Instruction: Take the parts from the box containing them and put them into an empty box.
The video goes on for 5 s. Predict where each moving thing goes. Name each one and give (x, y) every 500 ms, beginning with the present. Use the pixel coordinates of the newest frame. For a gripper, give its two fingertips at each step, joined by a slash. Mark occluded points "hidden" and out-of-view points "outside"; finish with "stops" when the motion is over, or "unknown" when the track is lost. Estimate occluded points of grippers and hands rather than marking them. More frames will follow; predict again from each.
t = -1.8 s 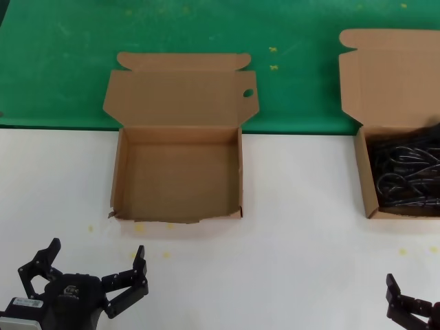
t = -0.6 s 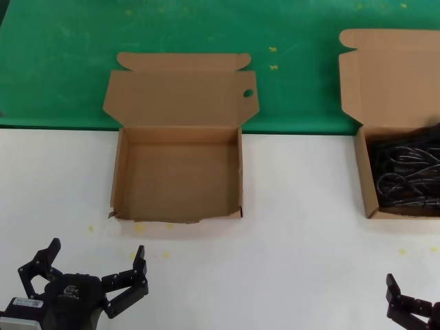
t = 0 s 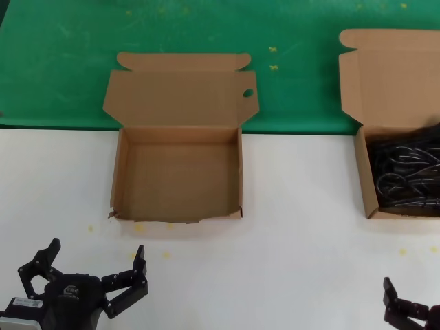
right gripper: (386, 278)/(439, 273) (392, 272)/(439, 261) (411, 242)/(439, 224) (431, 212)/(439, 186) outside outside outside outside outside outside outside

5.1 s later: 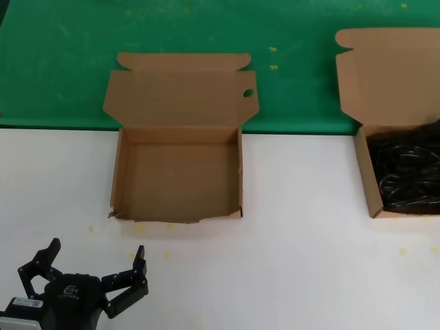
bundled black power cable: (437, 155) (437, 155) (437, 149) (435, 145) (432, 141) (430, 137) (428, 126) (400, 111) (365, 94) (300, 100) (229, 112)
cardboard box of black cables: (414, 132) (414, 132) (412, 129) (413, 127) (410, 124) stops
right gripper: outside outside outside outside outside outside (439, 124)/(439, 113) (415, 110)/(418, 99) (383, 93)/(391, 80) (318, 99)/(326, 86) (244, 112)/(252, 98)

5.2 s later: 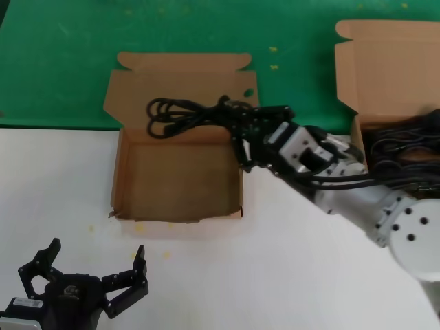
bundled black power cable: (201, 117) (199, 127) (198, 137) (197, 146) (196, 153) stops
right gripper: (214, 117)/(223, 102) (210, 129)/(218, 112) (205, 140)/(214, 121) (199, 151)/(213, 126) (192, 160)/(228, 116) (192, 170)/(238, 112) (193, 175)/(243, 112) (208, 182)/(261, 123) (242, 197)/(302, 150) (277, 211)/(343, 177) (315, 229)/(388, 207)

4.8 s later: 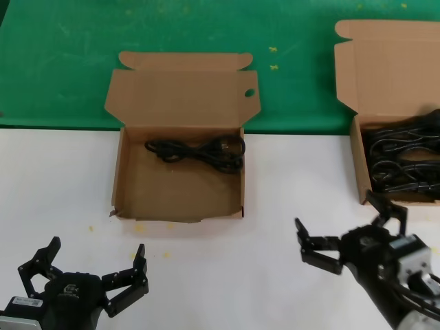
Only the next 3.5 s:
right gripper: (297, 219)/(368, 193) (342, 244)/(418, 228) (373, 263)/(438, 254) (382, 269)/(439, 262) stops

